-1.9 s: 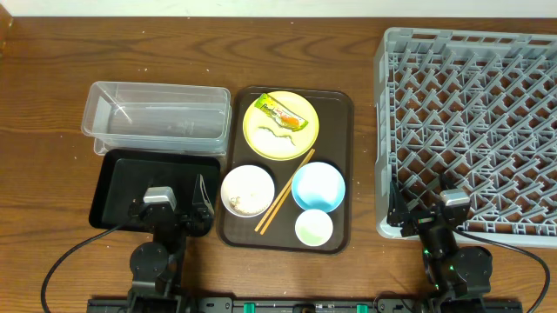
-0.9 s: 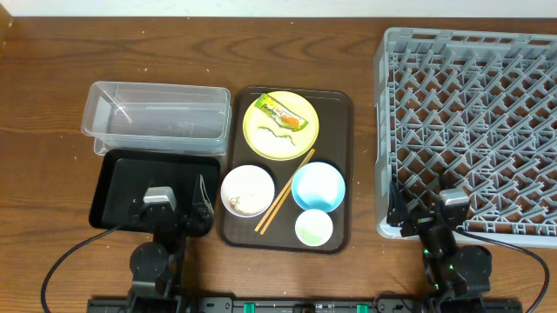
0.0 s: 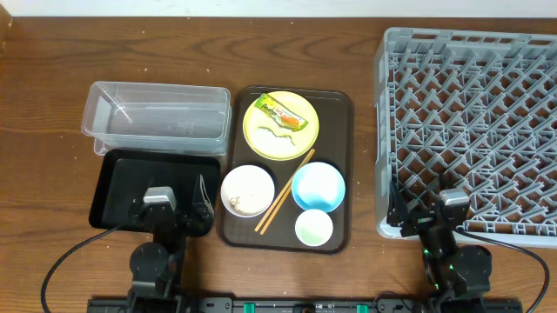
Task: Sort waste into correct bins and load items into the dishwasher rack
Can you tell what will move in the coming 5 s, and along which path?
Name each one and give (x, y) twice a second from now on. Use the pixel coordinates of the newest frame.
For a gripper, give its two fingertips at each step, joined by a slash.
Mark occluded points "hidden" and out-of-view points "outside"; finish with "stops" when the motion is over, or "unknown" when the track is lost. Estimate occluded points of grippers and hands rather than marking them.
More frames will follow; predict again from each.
robot's left gripper: (156, 181)/(199, 177) (156, 181)/(199, 177) (156, 181)/(199, 177) (156, 181)/(199, 177) (158, 193)/(200, 187) (156, 186)/(200, 177) (165, 182)/(209, 175) (194, 129)/(236, 127) (247, 123)/(285, 132) (253, 132)/(287, 141) (256, 134)/(283, 142)
robot's right gripper: (392, 182)/(437, 176) (392, 182)/(437, 176) (392, 182)/(437, 176) (392, 182)/(438, 176) (401, 179)/(448, 177) (406, 166)/(456, 165) (394, 164)/(441, 162) stops

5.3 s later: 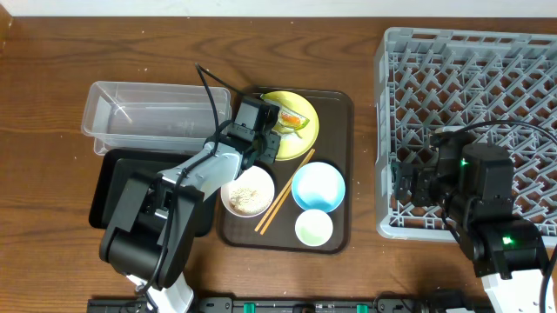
crumpled white napkin: (275, 133) (257, 120) (229, 98) hidden hidden (175, 129) stops
green and orange snack wrapper: (281, 112) (281, 112) (281, 112) (281, 112) (281, 112) (281, 112) (281, 112) (281, 114) (281, 118) (265, 115) (205, 107)
robot's left gripper: (265, 138)/(271, 140) (261, 122)/(262, 122) (183, 104)/(185, 104) (170, 119)/(195, 113) (226, 94)/(259, 84) (255, 103)/(285, 91) (261, 112)/(288, 100) (262, 112)/(288, 101) (272, 113)/(277, 111) (268, 107)/(269, 107) (171, 88)/(172, 88)

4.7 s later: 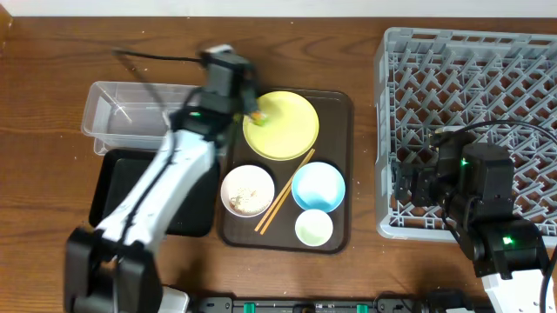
green and orange snack wrapper: (249, 107) (175, 108) (194, 120) stops
white bowl: (247, 190) (247, 190) (247, 190) (247, 190) (247, 190) (248, 190) (249, 189) (238, 185) (220, 179) (205, 173) (196, 170)
rice: (245, 199) (245, 199) (245, 199) (245, 199) (245, 199) (246, 199) (248, 198) (238, 193) (219, 187) (203, 185) (190, 191)
robot's left gripper: (238, 90)/(239, 90) (155, 95)/(160, 91) (151, 109)/(173, 96) (218, 160)/(243, 156) (256, 181)/(279, 183) (265, 186)/(276, 187) (270, 190)/(276, 191) (273, 194)/(274, 194) (261, 190)/(262, 190) (221, 168)/(222, 168) (194, 166)/(195, 166)

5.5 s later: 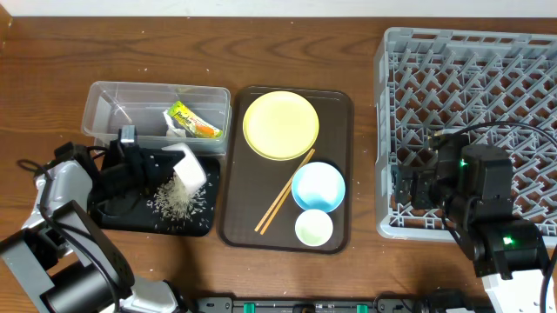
white bowl: (186, 167) (181, 162) (181, 162) (180, 160) (179, 158) (178, 159) (179, 164) (183, 158) (210, 168) (238, 178) (250, 180)
robot's left gripper: (182, 155)/(182, 154) (172, 148)/(172, 148) (172, 147)/(171, 146) (174, 154)/(174, 154) (171, 147)/(171, 146) (170, 145)/(170, 144) (172, 149)/(171, 148) (171, 146)/(171, 145) (224, 163)/(225, 163) (264, 181)/(265, 182) (266, 181)/(276, 183)

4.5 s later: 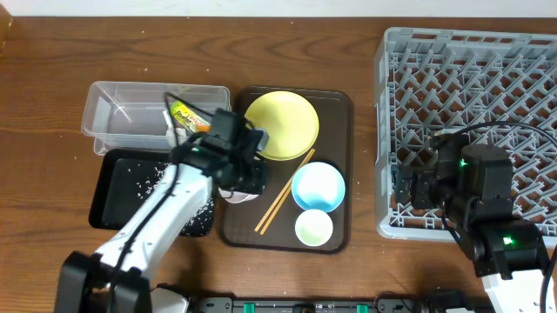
white bowl: (238, 178) (250, 180) (261, 177) (257, 178) stops
pale green-white cup: (313, 228) (313, 228) (313, 228) (313, 228) (304, 219) (298, 195) (301, 150) (304, 142) (306, 144) stops
robot's left gripper: (264, 181)/(265, 182) (266, 181)/(276, 183) (256, 186)/(276, 189) (288, 210)/(307, 220) (297, 226)/(298, 227) (272, 162)/(273, 162) (291, 145)/(292, 145) (300, 153)/(301, 152) stops
robot's right gripper: (393, 168)/(439, 167) (393, 168)/(439, 166) (393, 169)/(439, 167) (393, 169)/(439, 168) (393, 171)/(439, 170) (389, 165)/(434, 163) (336, 182)/(357, 164) (319, 167)/(328, 137) (308, 168)/(313, 138) (308, 165)/(312, 141) (309, 162)/(312, 142)

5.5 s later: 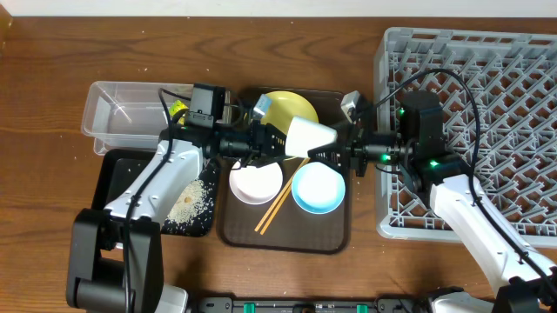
pale green-white cup: (310, 138) (357, 130) (405, 152) (454, 174) (484, 188) (486, 188) hidden (487, 187) hidden hidden hidden
light blue bowl: (318, 187) (318, 187) (318, 187) (318, 187) (318, 187) (318, 187) (318, 187) (318, 187) (326, 171) (341, 146) (355, 120)
robot's left gripper: (292, 154)/(298, 148) (253, 153)/(267, 148) (227, 152)/(246, 147) (226, 154)/(245, 149) (226, 154)/(245, 149) (225, 156)/(244, 150) (198, 174)/(219, 167) stops
robot's right gripper: (311, 150)/(319, 134) (360, 138)/(380, 133) (457, 154)/(485, 161) (485, 174)/(511, 187) (463, 174)/(505, 195) (451, 130)/(490, 145) (357, 146)/(389, 137) (327, 169)/(348, 163) (338, 179)/(342, 178) (374, 116)/(374, 116) (385, 113)/(385, 113)

